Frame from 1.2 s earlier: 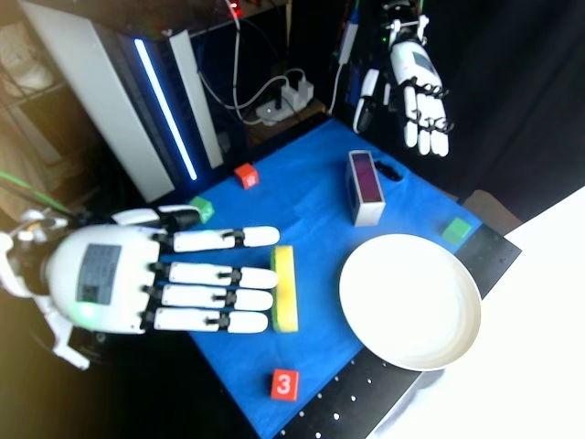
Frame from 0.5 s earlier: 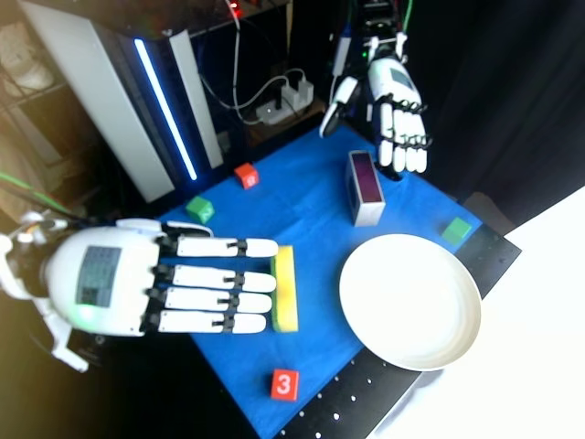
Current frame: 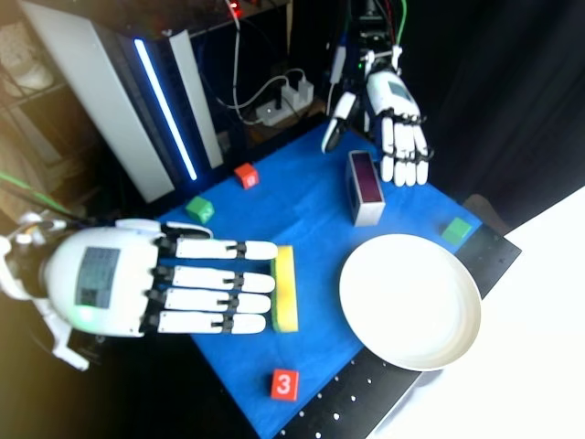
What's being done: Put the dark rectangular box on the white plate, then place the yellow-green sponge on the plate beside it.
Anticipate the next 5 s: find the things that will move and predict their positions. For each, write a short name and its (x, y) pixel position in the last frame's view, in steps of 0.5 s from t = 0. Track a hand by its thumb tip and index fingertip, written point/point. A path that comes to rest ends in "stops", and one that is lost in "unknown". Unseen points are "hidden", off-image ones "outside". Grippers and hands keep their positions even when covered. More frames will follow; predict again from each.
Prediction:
dark rectangular box: (365, 187) (365, 187) (367, 188) (369, 174) (393, 168) (432, 192) (445, 246) (439, 273) (435, 265) stops
left robot hand: (212, 234)/(277, 251) (212, 234)/(276, 252) (213, 235)/(276, 251) (213, 232)/(275, 249) (214, 230)/(277, 249) (218, 235)/(280, 254) (222, 243)/(284, 262) (229, 244)/(292, 260) (229, 240)/(292, 257) stops
right robot hand: (325, 151)/(387, 180) (330, 167)/(384, 200) (337, 174)/(386, 205) (352, 168)/(371, 192) (372, 161)/(389, 178) (405, 188)/(424, 200) (413, 250)/(430, 268) (405, 256)/(452, 302) (395, 243)/(447, 292) (387, 214)/(457, 251) (379, 180)/(471, 203)

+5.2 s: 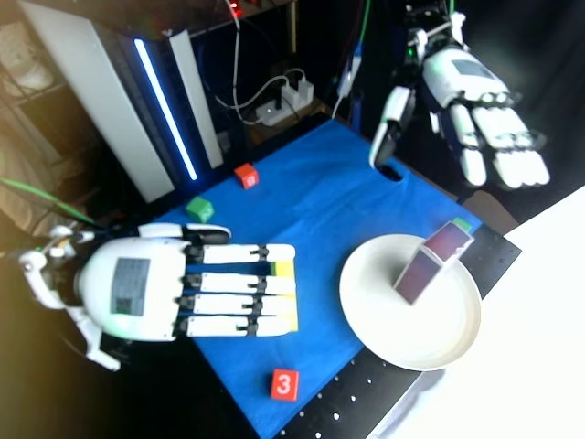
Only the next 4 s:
yellow-green sponge: (284, 288) (284, 288) (284, 288) (283, 289) (290, 285) (330, 272) (376, 258) (378, 281) (375, 285)
left robot hand: (229, 236)/(294, 252) (229, 240)/(296, 255) (259, 259)/(323, 261) (260, 276)/(304, 287) (266, 281)/(298, 292) (308, 270)/(342, 278) (355, 257)/(387, 265) (370, 248)/(471, 228) (361, 225)/(458, 203)
right robot hand: (376, 166)/(477, 184) (357, 126)/(435, 130) (352, 119)/(417, 118) (350, 122)/(410, 120) (346, 123)/(407, 123) (344, 124)/(404, 125) (344, 126)/(403, 128) (345, 127)/(404, 129) (346, 125)/(408, 124)

